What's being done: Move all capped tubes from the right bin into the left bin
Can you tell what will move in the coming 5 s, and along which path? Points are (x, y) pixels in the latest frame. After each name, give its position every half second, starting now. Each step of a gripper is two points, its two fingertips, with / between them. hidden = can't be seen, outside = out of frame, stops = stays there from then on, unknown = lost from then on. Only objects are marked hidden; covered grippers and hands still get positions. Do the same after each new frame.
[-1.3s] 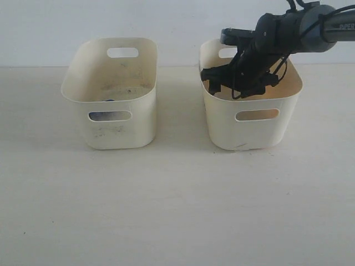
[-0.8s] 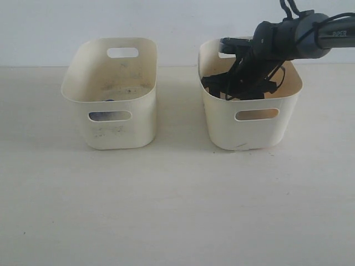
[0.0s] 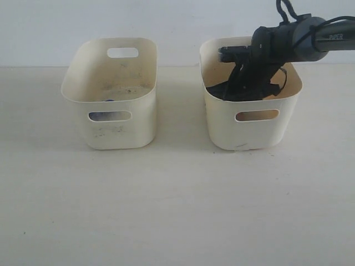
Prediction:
orange-capped tube: hidden hidden (234, 62) (245, 39) hidden hidden hidden hidden hidden hidden hidden
robot's right gripper: (208, 118)/(228, 116) (211, 118)/(226, 116) (207, 75)/(224, 74) (218, 44)/(238, 43) outside outside (63, 8)/(89, 8) (76, 67)/(98, 65) (71, 79)/(107, 76) (107, 62)/(108, 61) (148, 86)/(148, 86)

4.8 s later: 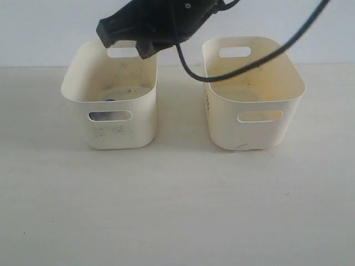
robot's right gripper: (127, 59)/(127, 59) (186, 142)/(186, 142) (229, 104)/(229, 104) (207, 24)/(207, 24) (342, 56)/(342, 56) outside outside outside stops

